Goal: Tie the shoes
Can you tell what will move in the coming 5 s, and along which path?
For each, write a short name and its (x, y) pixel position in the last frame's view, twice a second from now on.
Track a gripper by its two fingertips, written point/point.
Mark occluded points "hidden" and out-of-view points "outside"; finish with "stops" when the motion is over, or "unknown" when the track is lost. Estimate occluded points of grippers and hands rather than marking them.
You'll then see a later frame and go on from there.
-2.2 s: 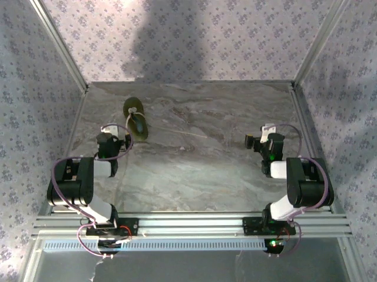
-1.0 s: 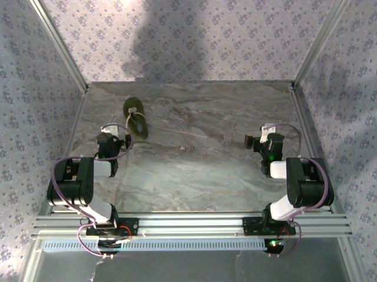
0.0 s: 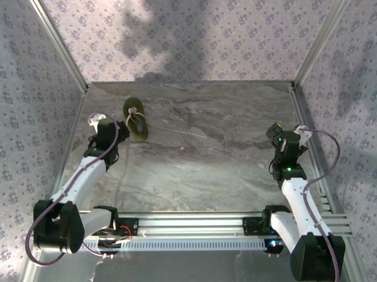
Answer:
olive green shoe: (135, 119) (135, 119) (135, 119) (135, 119) (135, 119) (136, 120) (138, 121) (139, 121) (147, 124) (179, 131) (203, 136)
beige shoelace: (141, 135) (141, 135) (141, 135) (141, 135) (141, 135) (142, 135) (143, 136) (143, 136) (151, 136) (178, 140) (197, 144)
robot's left gripper: (100, 136)/(119, 126) (116, 139)/(133, 131) (131, 132)/(143, 127) (138, 124)/(148, 122) (142, 127)/(148, 126) (148, 130)/(148, 130) (149, 131)/(149, 131) (149, 131)/(149, 131) (155, 132)/(155, 132) (188, 137)/(188, 137) (210, 146)/(210, 146)
robot's right gripper: (279, 126)/(296, 141) (246, 122)/(266, 129) (221, 124)/(243, 125) (221, 127)/(243, 127) (214, 132)/(235, 130) (204, 136)/(217, 131) (206, 138)/(213, 134) (207, 138)/(212, 136) (215, 136)/(215, 136) (254, 129)/(254, 129) (265, 134)/(266, 134)

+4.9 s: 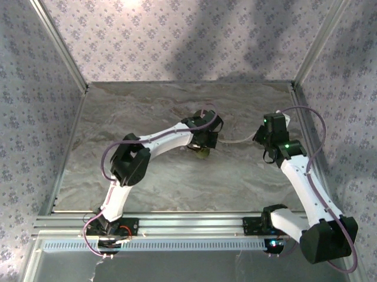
beige shoelace: (196, 143) (198, 145) (192, 146) (185, 145) (181, 147) (180, 149) (182, 148) (182, 148) (182, 149) (185, 149) (188, 143)
robot's left gripper: (208, 144)/(208, 144) (207, 145)/(219, 147) (175, 134)/(190, 135) (135, 153)/(150, 148) (123, 163)/(137, 156) (112, 175)/(126, 167) (120, 176)/(137, 172) (125, 176)/(145, 171) (132, 175)/(145, 172) (139, 175)/(140, 175) (151, 157)/(151, 157)
robot's right gripper: (265, 133)/(266, 133) (266, 136)/(266, 136) (242, 128)/(242, 128) (210, 127)/(210, 127) (186, 131)/(186, 131) (176, 141)/(176, 140) (190, 131)/(190, 131) (189, 132)/(189, 132) (192, 132)/(192, 132) (193, 133)/(193, 132) (204, 126)/(204, 126)

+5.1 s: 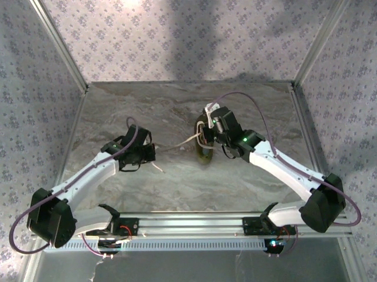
beige shoelace: (189, 142) (186, 135) (182, 134) (183, 137) (187, 141) (192, 144) (194, 145) (196, 146) (198, 147) stops
robot's left gripper: (152, 155)/(152, 155) (147, 128)/(147, 128) (145, 119)/(145, 119) (147, 120)/(147, 120) (176, 140)/(176, 140) (184, 137)/(184, 137) (185, 136)/(185, 136) (176, 134)/(189, 129) (196, 142)/(209, 155) (216, 153)/(221, 169) (229, 153)/(231, 159)
robot's right gripper: (204, 125)/(204, 125) (189, 132)/(189, 132) (173, 139)/(174, 139) (179, 139)/(189, 136) (218, 134)/(230, 134) (194, 163)/(207, 155) (187, 157)/(192, 154) (210, 151)/(210, 151) (231, 160)/(232, 160) (227, 160)/(227, 160) (227, 158)/(227, 158)

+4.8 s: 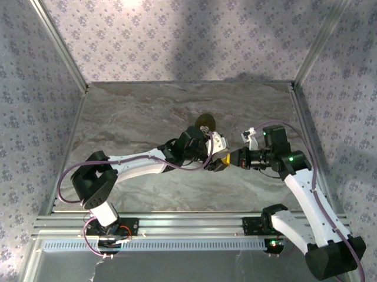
robot's left gripper: (225, 148)/(230, 162) (231, 157)/(231, 157) (222, 150)/(222, 150) (220, 149)/(220, 149) (219, 152)/(219, 152) (220, 157)/(220, 157) (221, 160)/(221, 160) (221, 160)/(221, 160) (196, 140)/(206, 150) (192, 137)/(204, 143) (192, 138)/(204, 143)
robot's right gripper: (227, 160)/(227, 160) (227, 155)/(234, 157) (236, 145)/(249, 145) (220, 147)/(231, 142) (219, 149)/(227, 144) (214, 151)/(221, 145) (212, 151)/(216, 148) (212, 151)/(212, 151) (225, 148)/(226, 148) (225, 164)/(225, 164) (219, 167)/(220, 167)

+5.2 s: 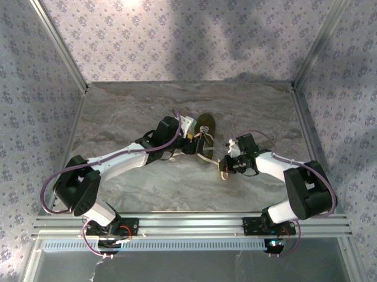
robot's left gripper: (192, 138)/(203, 143) (192, 139)/(203, 144) (192, 140)/(202, 144) (192, 142)/(203, 145) (193, 142)/(202, 142) (201, 133)/(209, 132) (207, 134)/(213, 132) (210, 135)/(217, 133) (214, 137)/(219, 136) (216, 136)/(216, 136) (214, 125)/(214, 125)
robot's right gripper: (219, 168)/(219, 168) (216, 163)/(216, 163) (212, 160)/(212, 160) (214, 154)/(214, 154) (212, 149)/(213, 149) (211, 147)/(211, 147) (213, 147)/(213, 147) (213, 148)/(213, 148) (213, 148)/(213, 148) (213, 149)/(215, 148) (216, 143)/(231, 140)

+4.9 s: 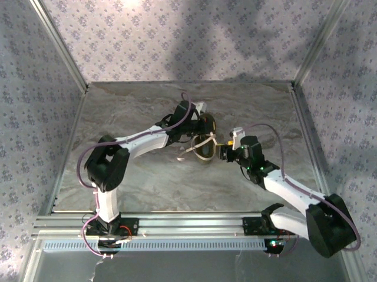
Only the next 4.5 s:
beige shoelace: (201, 144) (201, 145) (201, 144) (203, 144) (203, 144) (203, 144) (203, 144) (204, 141) (205, 136) (207, 127)
robot's left gripper: (214, 127)/(214, 127) (214, 123)/(214, 123) (213, 123)/(213, 123) (184, 132)/(193, 131) (165, 156)/(177, 158) (175, 148)/(184, 150) (175, 152)/(184, 155) (174, 149)/(174, 149) (163, 130)/(163, 130) (160, 121)/(160, 121)
robot's right gripper: (217, 146)/(228, 143) (214, 136)/(224, 133) (210, 134)/(216, 132) (218, 133)/(218, 133) (219, 137)/(219, 137) (219, 138)/(219, 138) (219, 137)/(219, 137) (227, 133)/(227, 133) (247, 116)/(247, 116) (263, 106)/(263, 106)

